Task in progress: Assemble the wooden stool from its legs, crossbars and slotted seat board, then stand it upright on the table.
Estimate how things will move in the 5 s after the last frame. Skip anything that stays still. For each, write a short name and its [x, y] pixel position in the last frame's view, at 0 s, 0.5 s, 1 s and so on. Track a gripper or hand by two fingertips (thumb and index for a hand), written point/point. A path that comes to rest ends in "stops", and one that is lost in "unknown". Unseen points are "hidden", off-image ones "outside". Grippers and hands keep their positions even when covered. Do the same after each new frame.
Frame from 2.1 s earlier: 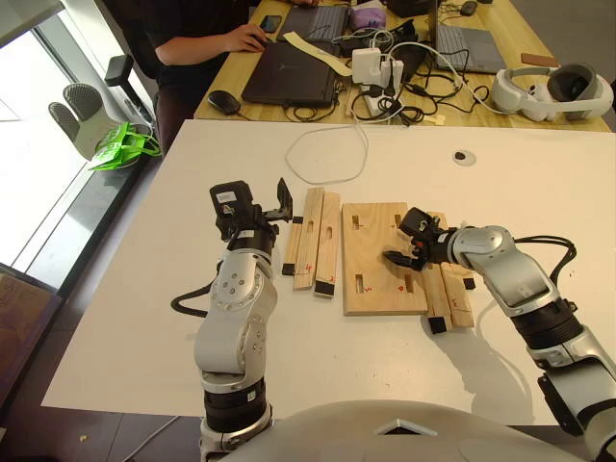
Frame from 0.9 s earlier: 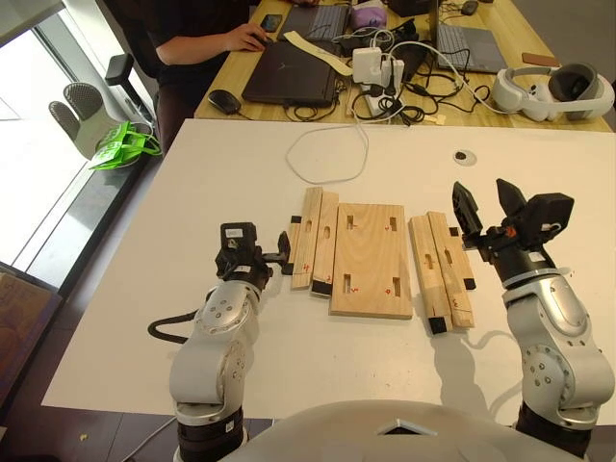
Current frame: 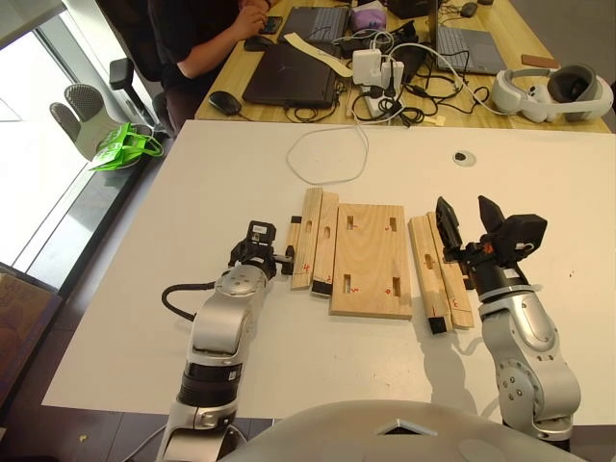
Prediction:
slotted wooden seat board: [371, 259] [373, 259] [383, 258] [383, 258] [387, 257] stops
short black-tipped wooden crossbar: [293, 245] [293, 245] [293, 245] [295, 246] [280, 213] [325, 176] [390, 163] [401, 167] [427, 167] [399, 173] [402, 172]
wooden leg marked 4: [308, 238] [309, 240] [314, 243] [314, 243] [320, 244] stops
wooden leg marked 2: [326, 244] [328, 244] [334, 246] [334, 246] [339, 249] stops
left gripper: [255, 244]/[291, 245] [264, 244]/[298, 245] [273, 252]/[302, 256] [280, 252]/[302, 256] [271, 224]/[284, 226] [306, 190]/[320, 198] [361, 176]/[377, 192] [366, 180]/[383, 200] [354, 179]/[379, 201] [346, 174]/[373, 196] [340, 180]/[367, 201]
right gripper: [440, 196]/[479, 195] [436, 193]/[475, 192] [433, 195]/[473, 194] [436, 188]/[476, 187] [425, 181]/[457, 185] [407, 160]/[427, 166] [396, 144]/[406, 149] [394, 149]/[403, 153] [422, 149]/[431, 152] [391, 157]/[401, 159] [393, 158]/[403, 159]
hand on the left: [263, 18]/[267, 24] [269, 21]/[277, 23] [269, 21]/[277, 22] [270, 23]/[278, 26] [269, 19]/[277, 22] [268, 14]/[275, 16] [265, 17]/[271, 21] [262, 32]/[266, 36] stops

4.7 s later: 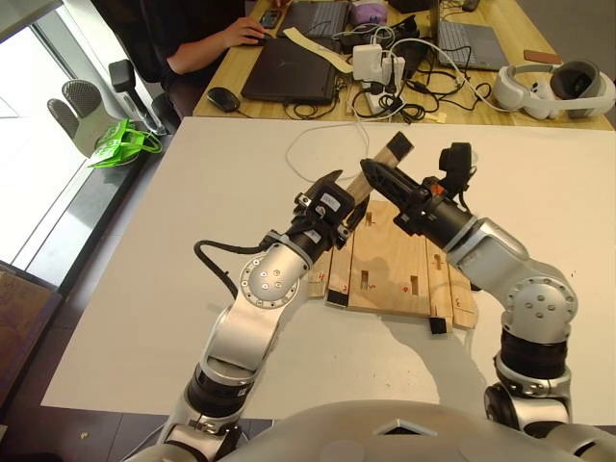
slotted wooden seat board: [389, 256] [389, 256] [389, 256] [389, 256] [388, 257] [388, 257] [388, 257] [386, 257] [378, 259] stops
short black-tipped wooden crossbar: [372, 176] [422, 169] [464, 193] [482, 249] [476, 248] [473, 246] [481, 238] [459, 215] [429, 208] [422, 207] [421, 207]
wooden leg marked 1: [438, 272] [438, 272] [438, 272] [438, 272] [437, 271] [435, 269] [449, 262] [434, 239] [413, 230] stops
wooden leg marked 4: [323, 244] [323, 244] [323, 244] [323, 244] [323, 244] [323, 244] [323, 244] [320, 245] [305, 250] stops
wooden leg marked 2: [343, 251] [343, 251] [343, 251] [343, 251] [343, 251] [343, 251] [343, 251] [340, 252] [325, 254] stops
wooden leg marked 3: [458, 268] [458, 268] [458, 268] [458, 268] [457, 268] [456, 269] [474, 264] [485, 260] stops
short black-tipped wooden crossbar: [472, 259] [472, 259] [472, 259] [472, 259] [470, 259] [470, 259] [486, 256] [498, 253] stops
left gripper: [343, 170]/[370, 193] [338, 187]/[365, 207] [329, 196]/[357, 211] [318, 192]/[348, 204] [316, 190]/[347, 202] [315, 188]/[346, 199] [316, 188]/[348, 199] [321, 186]/[352, 198] stops
right gripper: [360, 161]/[371, 163] [415, 156]/[425, 157] [461, 182]/[470, 182] [479, 240]/[488, 238] [472, 239]/[481, 238] [470, 238]/[479, 236] [473, 230]/[482, 228] [454, 208]/[464, 205] [422, 202]/[433, 198] [422, 161]/[436, 157] [429, 110]/[449, 106]

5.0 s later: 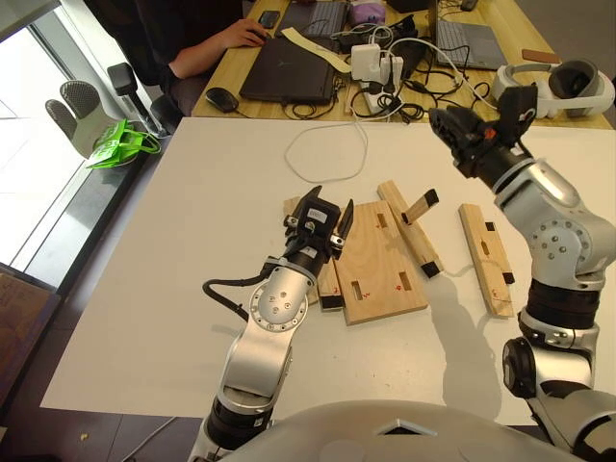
short black-tipped wooden crossbar: [421, 207] [421, 207] [421, 207] [421, 207] [421, 207] [420, 206] [420, 204] [415, 192] [412, 186] stops
left gripper: [321, 185]/[351, 199] [324, 172]/[354, 188] [316, 172]/[344, 191] [307, 181]/[337, 196] [316, 182]/[345, 197] [314, 183]/[344, 197] [311, 182]/[342, 195] [307, 180]/[338, 193] [303, 178]/[335, 190] [302, 180]/[334, 192] [310, 177]/[341, 190]
right gripper: [429, 110]/[449, 106] [370, 78]/[398, 65] [423, 132]/[453, 121] [441, 197]/[464, 185] [410, 193]/[431, 183] [413, 189]/[434, 182] [415, 192]/[426, 186] [411, 176]/[422, 171] [403, 188]/[418, 181] [409, 126]/[433, 116] [395, 42]/[420, 31]
hand on the left: [264, 32]/[269, 37] [264, 31]/[269, 36] [264, 32]/[269, 37] [249, 27]/[254, 32] [253, 30]/[259, 35] [260, 31]/[265, 37] [263, 32]/[268, 37] [264, 37]/[269, 41] [265, 32]/[269, 37] stops

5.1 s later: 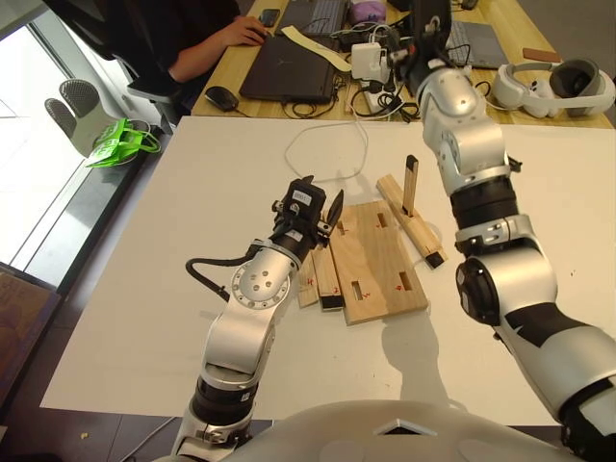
short black-tipped wooden crossbar: [410, 185] [419, 189] [399, 203] [378, 218] [377, 212] [377, 212] [378, 212] [379, 209] [414, 83] [401, 83] [403, 87]
wooden leg marked 1: [411, 220] [414, 224] [413, 226] [411, 228] [412, 225] [412, 225] [414, 224] [416, 219] [422, 132] [414, 127] [416, 128]
left gripper: [313, 175]/[343, 189] [313, 177]/[343, 191] [311, 178]/[341, 191] [309, 178]/[340, 191] [308, 178]/[340, 191] [311, 180]/[342, 193] [316, 180]/[346, 193] [315, 179]/[346, 191] [318, 169]/[348, 180] [367, 167]/[398, 176] [358, 177]/[388, 186]
right gripper: [388, 31]/[412, 19] [400, 115]/[420, 110] [375, 148]/[393, 142] [349, 181]/[365, 174] [388, 117]/[407, 114] [394, 182]/[411, 180] [394, 195]/[408, 193] [397, 192]/[410, 189] [432, 86]/[456, 91] [426, 75]/[449, 88] [434, 77]/[453, 88]
hand on the left: [264, 29]/[269, 34] [266, 35]/[270, 39] [266, 32]/[270, 37] [266, 30]/[270, 35] [265, 30]/[270, 35] [263, 28]/[268, 32] [257, 21]/[262, 17] [262, 13]/[268, 10] [258, 16]/[264, 12] [263, 16]/[270, 13] [262, 16]/[269, 12]

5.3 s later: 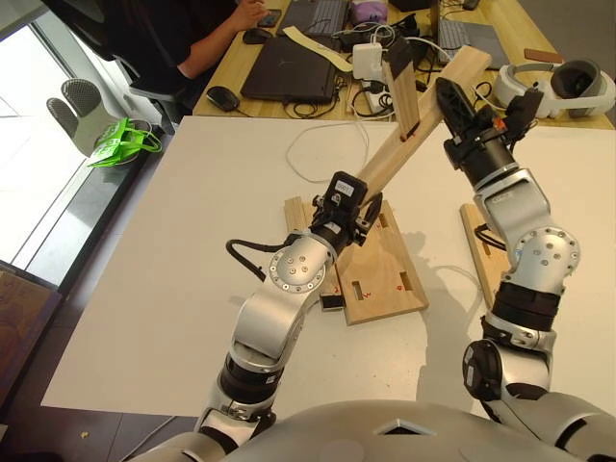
slotted wooden seat board: [375, 260] [375, 260] [375, 260] [375, 260] [375, 259] [375, 259] [380, 256] [389, 251] [393, 246] stops
short black-tipped wooden crossbar: [403, 90] [412, 95] [420, 101] [427, 114] [428, 158] [429, 202] [432, 225] [436, 233] stops
wooden leg marked 1: [418, 129] [425, 134] [432, 140] [440, 150] [449, 180] [458, 210] [467, 222] [476, 222] [481, 218] stops
left gripper: [353, 183]/[382, 193] [339, 195]/[367, 206] [325, 207]/[353, 220] [316, 220]/[343, 235] [328, 238]/[355, 254] [341, 256]/[367, 273] [344, 260]/[370, 278] [342, 255]/[368, 273] [341, 251]/[367, 270] stops
right gripper: [438, 79]/[455, 89] [448, 89]/[464, 97] [457, 98]/[473, 106] [465, 112]/[481, 120] [467, 144]/[482, 150] [469, 176]/[483, 180] [474, 193]/[489, 196] [482, 201]/[498, 204] [481, 209]/[501, 212] [499, 158]/[524, 158] [514, 97]/[544, 89]
hand on the left: [262, 15]/[269, 12] [255, 20]/[260, 16] [247, 24]/[252, 20] [243, 27]/[247, 23] [249, 25]/[253, 21] [255, 22]/[260, 19] [258, 22]/[263, 19] [258, 23]/[264, 20] [254, 20]/[258, 16] [245, 14]/[248, 9] outside

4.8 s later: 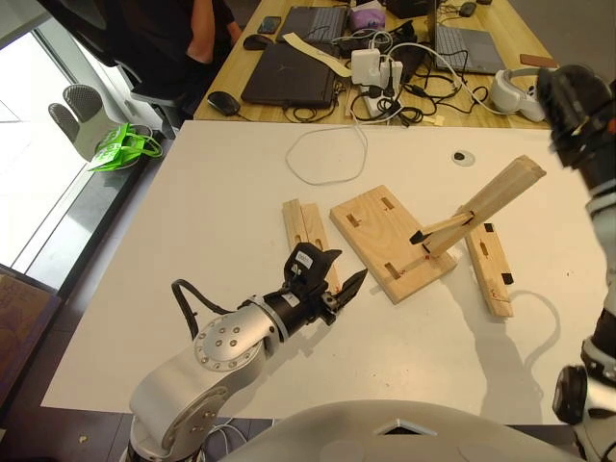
slotted wooden seat board: [391, 244] [395, 241] [380, 236] [374, 234] [374, 234] [374, 234] [372, 229] [369, 213] stops
short black-tipped wooden crossbar: [442, 228] [434, 235] [420, 226] [413, 224] [413, 224] [413, 224] [407, 218] [398, 195] stops
wooden leg marked 1: [480, 209] [480, 223] [465, 213] [458, 209] [458, 209] [458, 209] [453, 202] [443, 185] stops
wooden leg marked 4: [301, 251] [301, 251] [301, 251] [301, 251] [301, 251] [301, 251] [301, 251] [301, 251] [295, 249] [289, 246] [286, 244]
left gripper: [342, 250]/[368, 269] [343, 249]/[369, 268] [332, 246]/[358, 263] [295, 245]/[323, 258] [260, 248]/[292, 256] [252, 223]/[285, 228] [255, 214]/[290, 217] [267, 214]/[301, 217] [272, 233]/[305, 239] [277, 252]/[308, 261] [280, 264]/[310, 274]
right gripper: [539, 72]/[566, 69] [477, 134]/[510, 118] [476, 107]/[509, 103] [528, 52]/[545, 53] [448, 245]/[436, 209] [422, 336]/[420, 305] [370, 283]/[376, 259] [330, 259]/[344, 234] [400, 161]/[427, 152] [471, 63]/[510, 70] [513, 4]/[560, 21]

